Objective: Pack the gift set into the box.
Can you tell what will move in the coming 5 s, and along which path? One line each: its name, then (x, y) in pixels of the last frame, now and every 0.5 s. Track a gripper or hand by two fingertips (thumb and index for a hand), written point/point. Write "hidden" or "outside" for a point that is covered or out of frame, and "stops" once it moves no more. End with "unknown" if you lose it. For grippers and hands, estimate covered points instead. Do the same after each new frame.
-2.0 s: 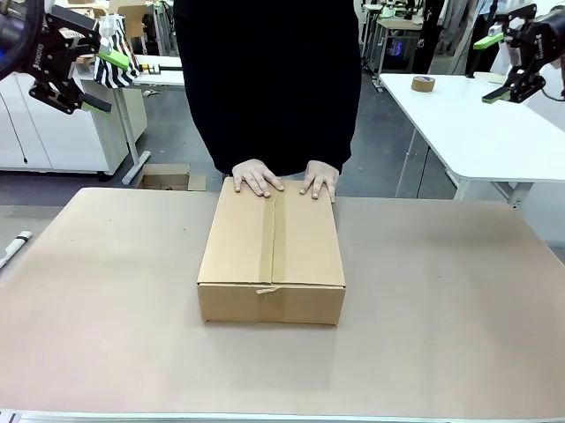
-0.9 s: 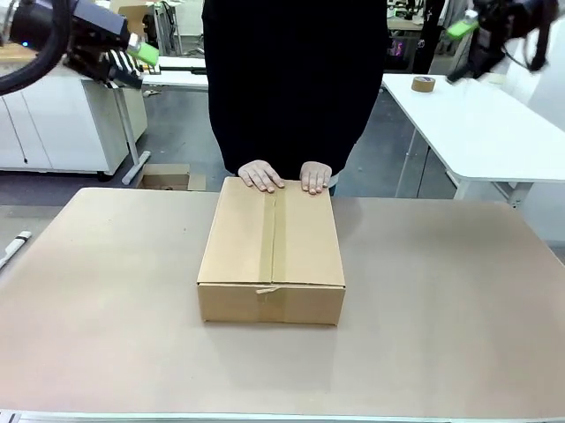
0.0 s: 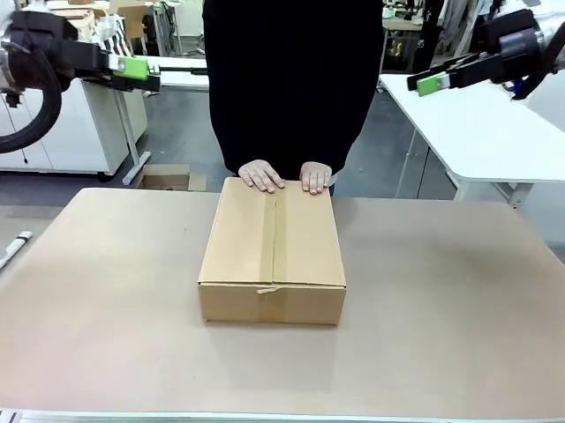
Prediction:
hand on the right: (302, 180)/(305, 190) (302, 179)/(305, 189) (302, 178)/(306, 189) (301, 178)/(305, 189) (302, 179)/(306, 190) (302, 179)/(306, 190) (302, 179)/(306, 190) (302, 179)/(306, 190) (302, 179)/(305, 190) (302, 179)/(305, 189) (312, 171)/(316, 182)
robot's left gripper: (148, 72)/(160, 82) (153, 70)/(163, 77) (186, 152)/(194, 120) (238, 198)/(249, 171) (238, 195)/(248, 169) (243, 244)/(247, 213) (247, 243)/(251, 215) (249, 243)/(253, 215) (251, 247)/(257, 218) stops
robot's right gripper: (407, 87)/(418, 88) (396, 75)/(410, 77) (326, 99)/(326, 112) (319, 205)/(326, 227) (315, 202)/(319, 225) (277, 222)/(273, 244) (297, 221)/(298, 242) (293, 230)/(300, 255) (296, 223)/(298, 246) stops

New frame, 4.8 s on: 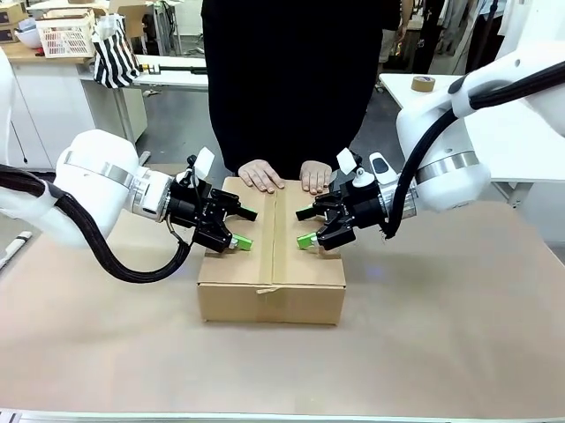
brown packing tape roll: (423, 84) (423, 84) (423, 84) (426, 84) (424, 86) (384, 94) (344, 103) (312, 112) (296, 121) (291, 123) (282, 135)
hand on the left: (275, 179)/(283, 187) outside outside outside (315, 168)/(320, 176) (314, 136)/(320, 142) (314, 104)/(321, 108) (306, 88)/(313, 91) (293, 90)/(299, 98) (286, 91)/(291, 108) (277, 115)/(276, 124)
hand on the right: (302, 179)/(305, 189) (327, 159)/(331, 170) (361, 116)/(362, 126) (401, 79)/(400, 89) (425, 78)/(427, 87) (385, 82)/(388, 92) (346, 86)/(349, 97) (313, 91)/(318, 102) (295, 93)/(303, 107) (283, 97)/(300, 113) (279, 106)/(293, 126)

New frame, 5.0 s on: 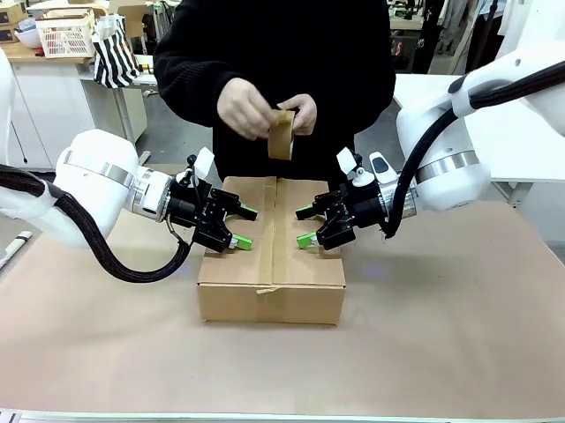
brown packing tape roll: (282, 135) (281, 153) (280, 166) (278, 168) (277, 167) (276, 165) (275, 169) (276, 179) (294, 178) (323, 170) (340, 167)
hand on the left: (277, 115)/(276, 124) (277, 225)/(273, 238) (275, 296)/(270, 310) (277, 295)/(266, 321) (286, 244)/(274, 289) (279, 186)/(278, 215) (276, 158)/(281, 177) (279, 172)/(284, 189) (284, 182)/(287, 201) (289, 194)/(287, 219) (292, 209)/(286, 241)
hand on the right: (279, 106)/(293, 126) (280, 131)/(293, 145) (278, 148)/(292, 158) (276, 150)/(291, 159) (274, 149)/(289, 158) (275, 150)/(288, 160) (277, 156)/(288, 166) (277, 167)/(288, 176) (293, 164)/(297, 171) (318, 154)/(312, 160) (337, 149)/(324, 155)

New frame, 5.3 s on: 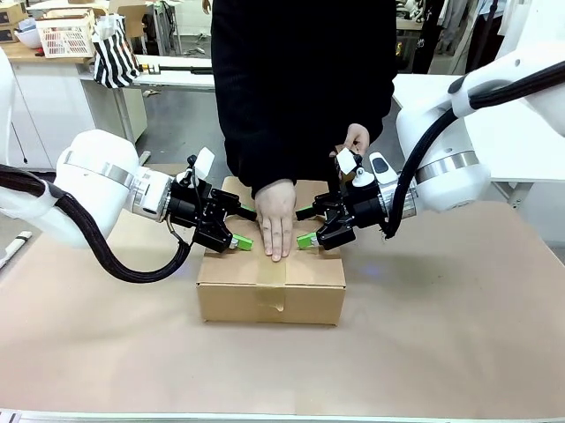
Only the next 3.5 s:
hand on the left: (293, 220)/(285, 256) (291, 209)/(284, 241) outside outside outside outside outside outside
hand on the right: (346, 148)/(331, 155) (355, 152)/(347, 160) outside outside outside outside outside (353, 194)/(360, 202)
robot's left gripper: (252, 246)/(258, 218) (252, 246)/(258, 218) (252, 246)/(258, 217) (252, 246)/(258, 217) (252, 246)/(258, 217) (252, 246)/(258, 217) (252, 241)/(258, 214) (212, 177)/(224, 183)
robot's right gripper: (296, 219)/(298, 243) (296, 219)/(298, 242) (296, 219)/(298, 243) (296, 219)/(298, 242) (296, 219)/(298, 242) (296, 219)/(298, 242) (297, 217)/(298, 238) (340, 186)/(343, 179)

